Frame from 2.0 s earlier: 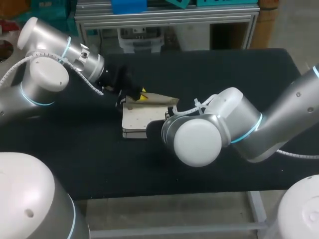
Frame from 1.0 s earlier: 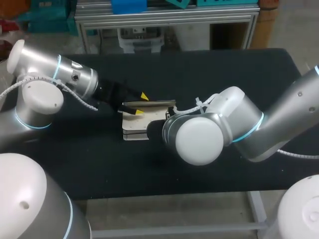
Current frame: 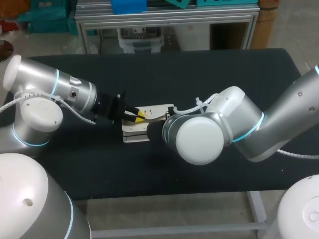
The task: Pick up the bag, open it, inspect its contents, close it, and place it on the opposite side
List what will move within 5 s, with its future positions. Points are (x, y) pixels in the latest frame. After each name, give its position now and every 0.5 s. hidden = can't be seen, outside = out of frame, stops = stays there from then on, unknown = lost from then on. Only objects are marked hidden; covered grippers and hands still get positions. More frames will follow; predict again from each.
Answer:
robot's left gripper: (141, 116) (143, 119) (139, 120) (144, 120) (144, 118) (144, 115) (146, 120) (141, 125) (144, 123) (133, 112) (126, 110)

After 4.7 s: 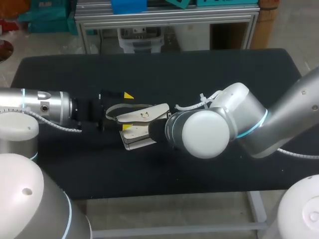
robot's left gripper: (129, 111) (125, 110) (126, 109) (122, 105) (122, 102) (119, 103) (116, 98) (113, 98) (115, 95) (113, 100) (113, 104)
robot's right gripper: (168, 125) (171, 127) (167, 125) (172, 117) (175, 114) (178, 104) (177, 100) (175, 103) (179, 99) (186, 101) (189, 102)

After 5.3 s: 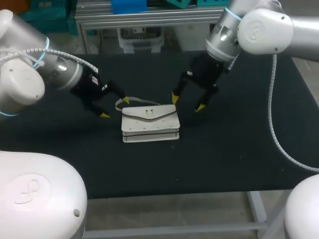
robot's left gripper: (115, 106) (118, 110) (120, 112) (121, 113) (124, 114) (126, 118) (125, 121) (126, 119) (127, 121) (127, 119) (128, 118)
robot's right gripper: (188, 104) (186, 110) (182, 108) (176, 109) (173, 109) (173, 111) (172, 113) stops

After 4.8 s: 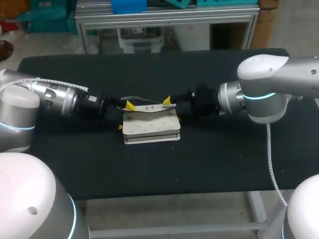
white handbag: (151, 122) (152, 118) (153, 121) (154, 121) (153, 122) (152, 122) (152, 122) (152, 122) (152, 121) (152, 120) (143, 116)
robot's left gripper: (128, 117) (128, 115) (128, 115) (129, 119) (128, 119) (129, 118) (127, 119) (126, 125) (126, 125) (125, 124) (123, 122)
robot's right gripper: (171, 112) (173, 110) (173, 110) (174, 110) (174, 108) (174, 111) (176, 111) (188, 110) (201, 108) (204, 107) (209, 103)

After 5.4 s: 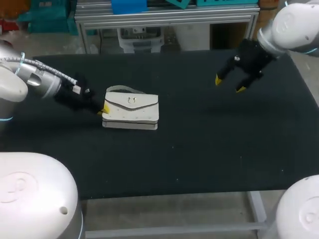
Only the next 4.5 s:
white handbag: (131, 110) (107, 100) (108, 100) (101, 96) (84, 88) (67, 79) (59, 76) (54, 77) (50, 75) (50, 77)
robot's left gripper: (106, 111) (83, 100) (83, 98) (83, 98) (62, 89) (42, 78) (36, 77) (29, 77) (25, 74) (23, 73)
robot's right gripper: (228, 86) (242, 79) (242, 77) (242, 77) (248, 72) (255, 62) (260, 59) stops

